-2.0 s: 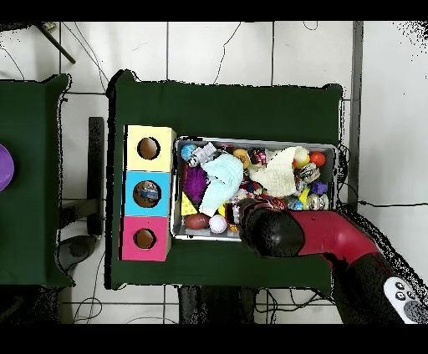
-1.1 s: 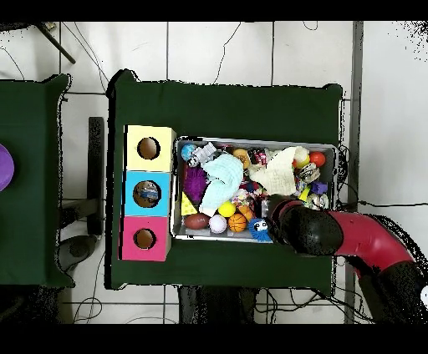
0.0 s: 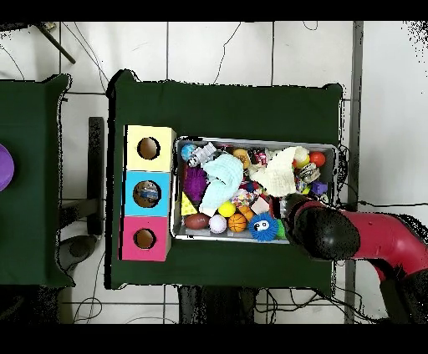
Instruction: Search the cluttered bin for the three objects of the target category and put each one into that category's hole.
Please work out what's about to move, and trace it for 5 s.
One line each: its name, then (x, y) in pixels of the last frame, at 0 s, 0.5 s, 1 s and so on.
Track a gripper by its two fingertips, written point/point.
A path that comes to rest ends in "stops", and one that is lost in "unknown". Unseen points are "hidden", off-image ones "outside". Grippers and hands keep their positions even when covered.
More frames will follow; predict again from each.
gripper: (278, 196)/(292, 195) (279, 197)/(293, 195) (276, 198)/(290, 195) (279, 201)/(293, 198) (283, 204)/(297, 201) (287, 199)/(301, 196) (287, 196)/(300, 193) (286, 195)/(299, 192) (285, 195)/(298, 192) (286, 193)/(298, 191) (290, 192)/(302, 190)

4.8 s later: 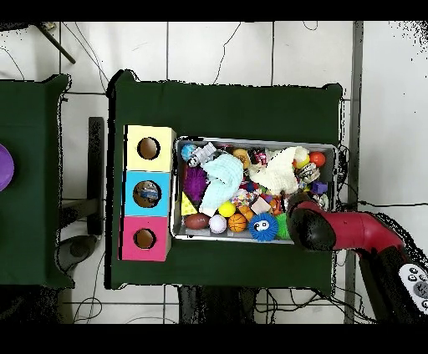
gripper: (287, 192)/(300, 190) (294, 193)/(307, 191) (297, 198)/(310, 197) (296, 200)/(308, 198) (296, 200)/(308, 199) (296, 201)/(308, 200) (293, 205)/(305, 203) (291, 207)/(303, 205) (295, 206)/(298, 205) stops

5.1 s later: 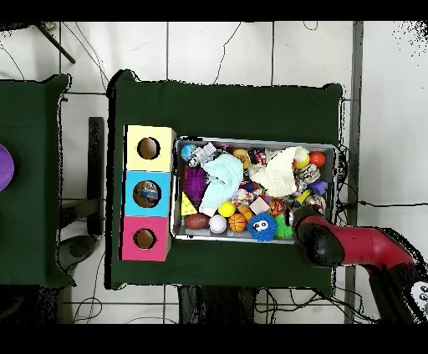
crumpled blue and clear plastic wrapper: (293, 206) (290, 205) (286, 206) (283, 210) (279, 215) (273, 218) (263, 219) (257, 221) (253, 222) (244, 226) (232, 234)
gripper: (297, 203)/(297, 203) (295, 205)/(295, 205) (292, 206)/(292, 206) (290, 210)/(290, 210) (289, 216)/(289, 216) (283, 220)/(283, 220) (271, 220)/(271, 220) (259, 225)/(259, 225) (256, 226)/(256, 226) (251, 227)/(251, 227) (237, 238)/(237, 238)

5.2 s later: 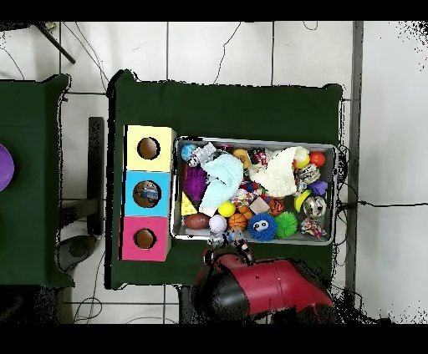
crumpled blue and clear plastic wrapper: (226, 238) (213, 238) (206, 220) (205, 216) stops
gripper: (233, 241)/(233, 241) (220, 247)/(220, 247) (211, 252)/(211, 252) (208, 255)/(208, 255) (210, 253)/(210, 253) (210, 253)/(220, 251) (209, 253)/(223, 250) (203, 250)/(216, 246) (196, 253)/(209, 250) (195, 258)/(207, 254) (193, 256)/(206, 252)

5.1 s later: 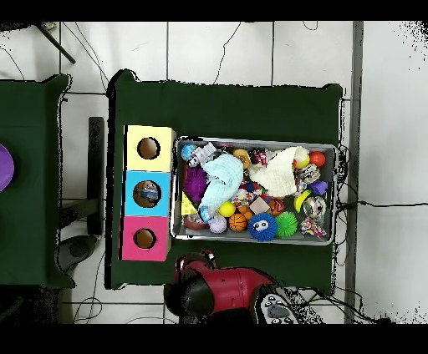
gripper: (193, 254)/(206, 250) (193, 244)/(205, 241) (193, 233)/(205, 229) (191, 232)/(203, 229) (194, 231)/(206, 228) (201, 226)/(213, 223) (201, 218)/(214, 216) (198, 212)/(211, 209) (200, 207)/(213, 205) (198, 209)/(211, 207) (195, 216)/(208, 215)

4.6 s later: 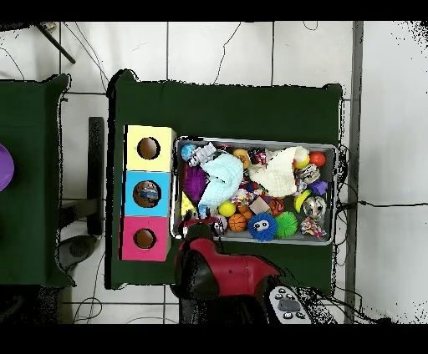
crumpled blue and clear plastic wrapper: (203, 212) (202, 214) (206, 213) (209, 214) (211, 214) (213, 218) (213, 217) (212, 215) stops
gripper: (196, 211)/(209, 209) (196, 216)/(208, 214) (198, 213)/(211, 211) (205, 212)/(218, 211) (208, 212)/(217, 212) (213, 214)/(213, 214) (216, 213)/(216, 213) (217, 214)/(217, 214) (212, 216)/(212, 216) (210, 214)/(211, 214) (209, 214)/(223, 214)

